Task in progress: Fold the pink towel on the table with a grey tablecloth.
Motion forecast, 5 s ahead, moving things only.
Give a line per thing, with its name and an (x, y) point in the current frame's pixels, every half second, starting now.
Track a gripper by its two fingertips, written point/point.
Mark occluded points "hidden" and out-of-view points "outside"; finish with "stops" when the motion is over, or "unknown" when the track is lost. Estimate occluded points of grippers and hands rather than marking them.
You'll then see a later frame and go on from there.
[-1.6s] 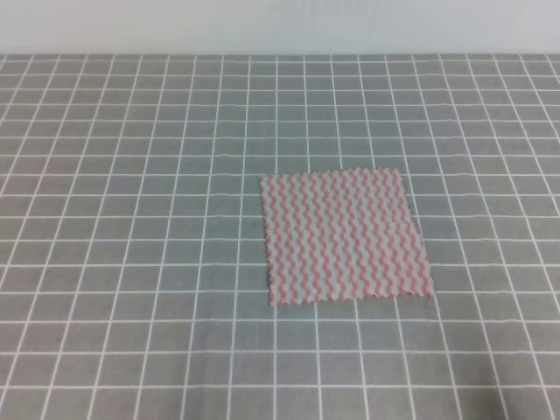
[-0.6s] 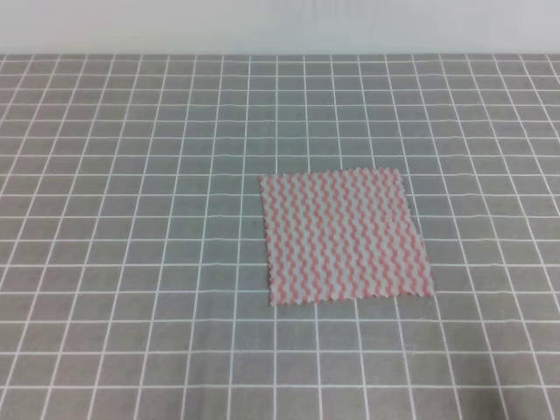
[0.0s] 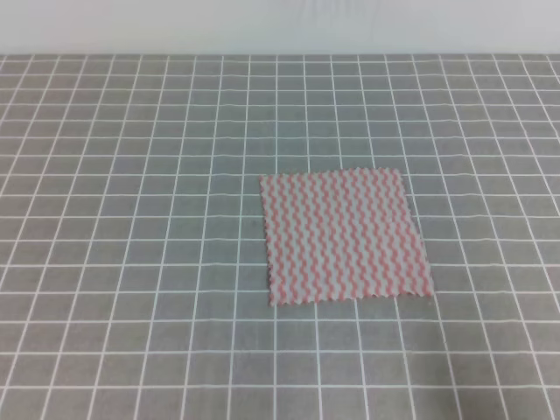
left gripper: outside outside outside (140, 241)/(141, 229) (206, 237)/(207, 227) (209, 233)/(210, 223) (210, 229)/(212, 219) (213, 225)/(215, 215) stops
right gripper: outside outside outside outside (436, 273)/(425, 258) (428, 275)/(420, 257) (424, 274)/(418, 251) (414, 287)/(409, 262) (421, 293)/(417, 270) (420, 291)/(417, 274) (424, 285)/(421, 273)

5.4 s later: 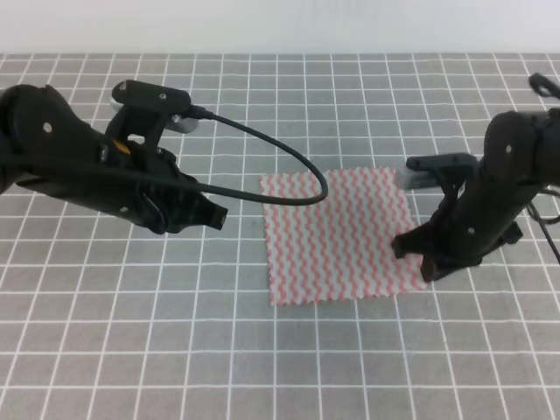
pink and white zigzag towel: (340, 236) (328, 228) (327, 223) (327, 221) (328, 218) (330, 214) (331, 213) (333, 207) (335, 210) (337, 207) (336, 204)
left gripper: (213, 225)/(215, 215) (220, 276)/(233, 254) (268, 322)/(275, 302) (272, 308)/(277, 298) (276, 291)/(280, 284) (279, 272)/(283, 265) (280, 266)/(283, 260) (278, 233)/(282, 227) (281, 229)/(284, 223) (279, 204)/(282, 198) (279, 191)/(283, 185)
right gripper: (427, 280)/(424, 273) (409, 234)/(406, 227) (402, 212)/(400, 205) (400, 204)/(398, 197) (400, 201)/(398, 194) (401, 200)/(399, 193) (403, 198)/(401, 191) (405, 199)/(403, 192) (404, 214)/(402, 207) (403, 204)/(401, 198) (402, 193)/(400, 187)

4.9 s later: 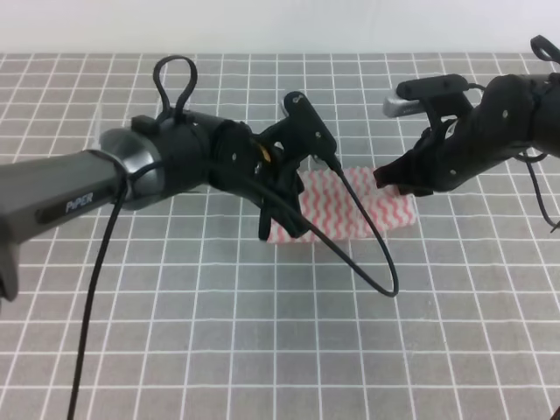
left gripper: (281, 192)/(284, 186) (273, 187)/(277, 181) (274, 183)/(277, 177) (277, 185)/(280, 178) (273, 182)/(277, 176) (271, 181)/(275, 175) (265, 180)/(268, 174) (261, 181)/(264, 172) (253, 180)/(260, 163) (265, 188)/(272, 170) (277, 207)/(283, 191)
right gripper: (403, 192)/(400, 186) (402, 197)/(399, 191) (398, 184)/(396, 178) (408, 178)/(405, 171) (405, 181)/(403, 175) (403, 180)/(401, 174) (403, 180)/(400, 174) (404, 183)/(399, 172) (410, 175)/(402, 157) (405, 183)/(398, 161) (394, 206)/(391, 180)

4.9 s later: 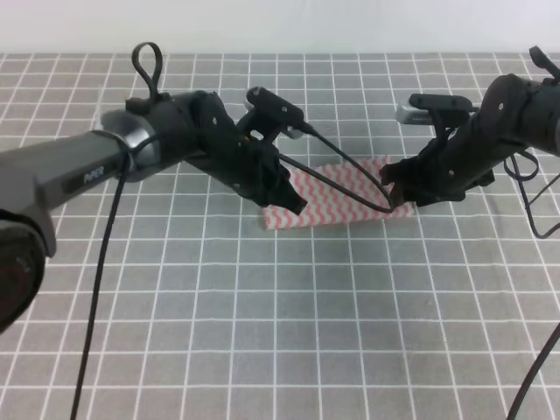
pink and white zigzag towel: (334, 193) (334, 193) (334, 193) (333, 193) (326, 192) (313, 195) (301, 196) (295, 198) (293, 200) stops
left gripper: (277, 207)/(283, 190) (279, 212)/(284, 197) (280, 216)/(285, 203) (280, 216)/(285, 203) (280, 217)/(285, 204) (272, 184)/(278, 172) (264, 153)/(270, 142) stops
right gripper: (395, 206)/(391, 179) (393, 205)/(391, 181) (392, 205)/(390, 185) (390, 203)/(388, 192) (381, 174)/(379, 167) (359, 168)/(357, 161) (325, 171)/(323, 164) (295, 193)/(293, 186) (279, 205)/(278, 196) (281, 202)/(281, 189) (290, 196)/(291, 179)

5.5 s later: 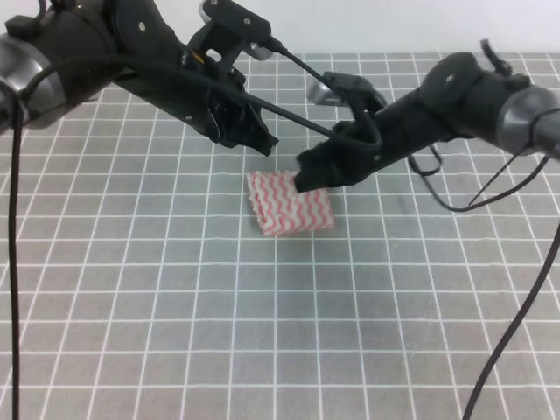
left gripper: (260, 151)/(266, 140) (265, 185)/(271, 172) (270, 218)/(276, 205) (261, 182)/(267, 170) (211, 148)/(219, 129) outside outside outside outside outside outside
right gripper: (299, 190)/(301, 169) (306, 198)/(306, 177) (313, 206)/(311, 184) (322, 149)/(319, 132) (372, 106)/(369, 88) outside outside outside outside outside outside

